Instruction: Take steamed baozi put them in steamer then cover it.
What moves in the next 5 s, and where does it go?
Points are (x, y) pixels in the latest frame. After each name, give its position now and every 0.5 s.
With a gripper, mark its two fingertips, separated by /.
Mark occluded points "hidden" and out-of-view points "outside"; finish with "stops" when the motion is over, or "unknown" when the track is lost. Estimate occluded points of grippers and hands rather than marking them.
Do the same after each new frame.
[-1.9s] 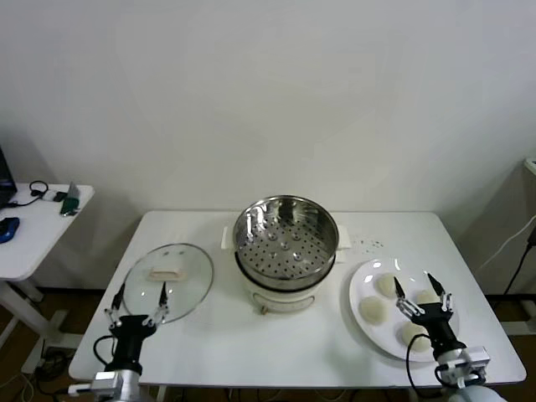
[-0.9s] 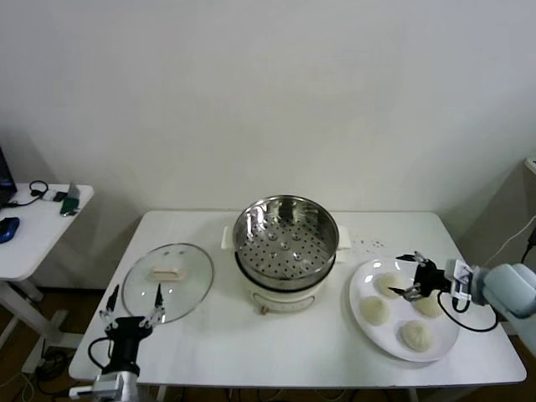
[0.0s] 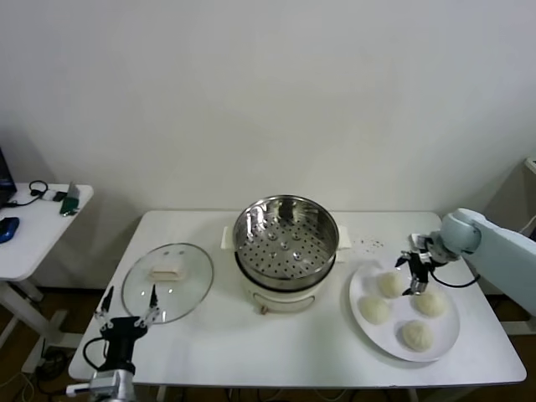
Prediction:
white baozi: (390, 285) (390, 285) (389, 283) (389, 270) (373, 220) (331, 194) (291, 209) (286, 224) stops
robot's right gripper: (394, 267)/(401, 295) (389, 273)/(397, 300) (388, 273)/(396, 296) (386, 254)/(396, 277) (360, 199)/(378, 220) (309, 186)/(334, 199) (276, 211)/(302, 216) (275, 223)/(301, 227) (277, 218)/(305, 224) (304, 193)/(332, 209) (376, 220)/(392, 249)

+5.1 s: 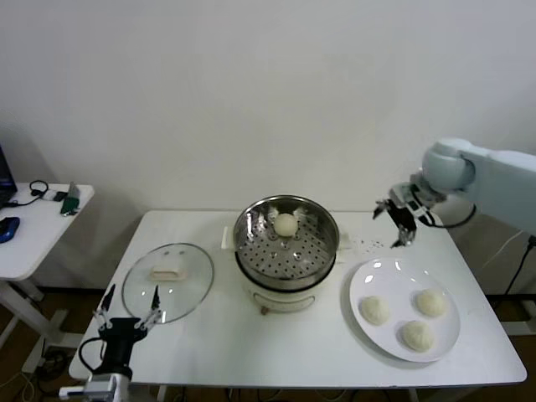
white baozi: (374, 310) (374, 310) (374, 310) (374, 310) (375, 300) (363, 274) (328, 242) (296, 220) (277, 237) (265, 248) (265, 248)
robot's right gripper: (383, 233)/(398, 263) (392, 283)/(402, 314) (377, 295)/(386, 325) (373, 298)/(381, 326) (373, 292)/(379, 317) (378, 248)/(383, 273) (340, 207)/(344, 231) (285, 217)/(290, 240) (268, 234)/(273, 257) (266, 230)/(273, 257) (305, 215)/(315, 243)

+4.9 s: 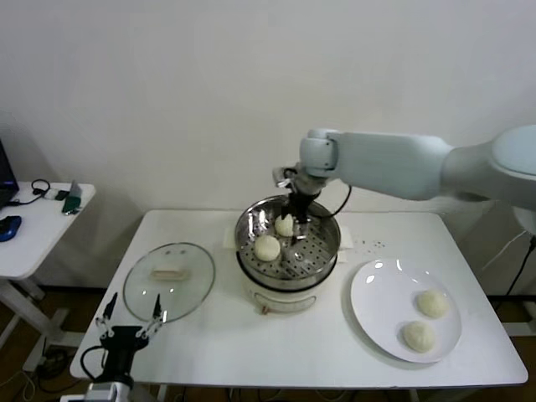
white baozi: (417, 335) (417, 335) (417, 335) (417, 335) (417, 335) (415, 332) (402, 294) (366, 242) (319, 232) (296, 251) (293, 263)
robot's right gripper: (293, 217)/(302, 244) (364, 234)/(378, 264) (407, 287)/(423, 319) (414, 317)/(431, 350) (414, 321)/(430, 352) (411, 321)/(427, 349) (394, 282)/(413, 307) (354, 221)/(380, 239) (297, 227)/(326, 235) (281, 255)/(310, 257) (279, 261)/(310, 262)

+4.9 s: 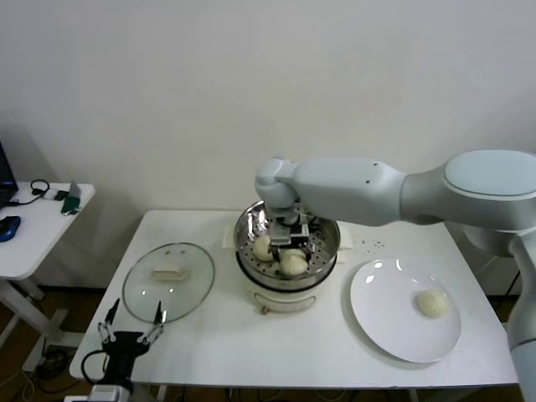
white baozi: (430, 302) (430, 302) (430, 302) (430, 302) (430, 302) (430, 302) (429, 299) (428, 296) (400, 252) (355, 217) (326, 220)
robot's left gripper: (119, 299)/(159, 302) (118, 297)/(158, 299) (120, 294)/(160, 297) (120, 295)/(161, 297) (118, 299)/(159, 301) (117, 301)/(158, 302) (116, 300)/(157, 302) (116, 300)/(157, 301) (125, 299)/(165, 301) (132, 297)/(172, 300) (131, 296)/(171, 299)
robot's right gripper: (281, 262)/(310, 262) (279, 250)/(311, 253) (312, 216)/(339, 236) (385, 232)/(400, 260) (418, 269)/(429, 299) (426, 285)/(437, 314) (428, 291)/(438, 318) (427, 288)/(436, 312) (399, 240)/(403, 263) (354, 202)/(358, 224) (316, 213)/(320, 234)

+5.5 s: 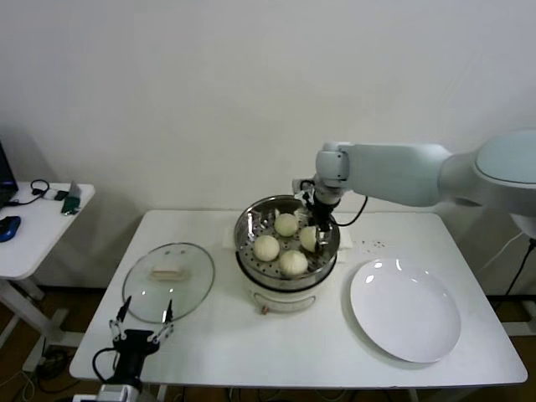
robot's left gripper: (130, 297)/(170, 300) (129, 297)/(169, 300) (125, 294)/(165, 297) (125, 291)/(165, 294) (123, 285)/(165, 287) (119, 280)/(161, 284) (122, 278)/(149, 297) (152, 271)/(161, 292) (162, 260)/(165, 281) (164, 250)/(166, 270) (167, 244)/(169, 264)
robot's right gripper: (313, 229)/(319, 251) (311, 227)/(318, 252) (308, 212)/(314, 239) (303, 191)/(302, 222) (325, 171)/(307, 199) (373, 183)/(344, 200) (419, 231)/(388, 237) (432, 263)/(400, 266) (444, 273)/(411, 276) (451, 276)/(417, 280) (450, 280)/(416, 284)

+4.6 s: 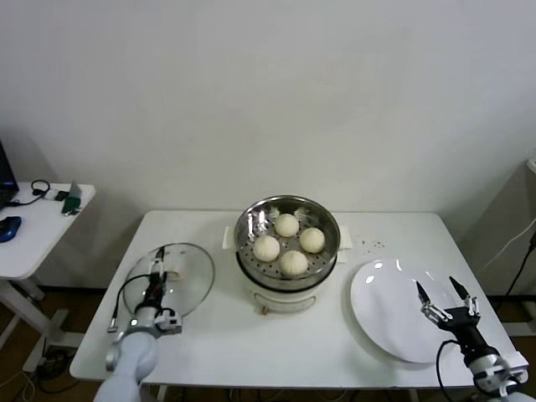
glass lid with white handle: (168, 282) (169, 282) (169, 281) (153, 274) (132, 264) (145, 243) (201, 230) (243, 229) (277, 232) (286, 235) (286, 237)
robot's left gripper: (164, 249)/(167, 269) (167, 245)/(170, 263) (169, 253)/(170, 260) (165, 252)/(165, 253) (131, 237)/(132, 239) (132, 210)/(133, 212) (194, 196)/(195, 198) (254, 195)/(255, 197) (281, 199)/(281, 202) (289, 204)/(289, 206) (289, 205)/(289, 207)
robot's right gripper: (451, 276)/(418, 281) (449, 281)/(416, 285) (442, 285)/(409, 290) (443, 284)/(410, 289) (440, 282)/(408, 287) (430, 274)/(398, 280) (426, 272)/(395, 278) (435, 272)/(403, 278) (436, 274)/(404, 279) stops

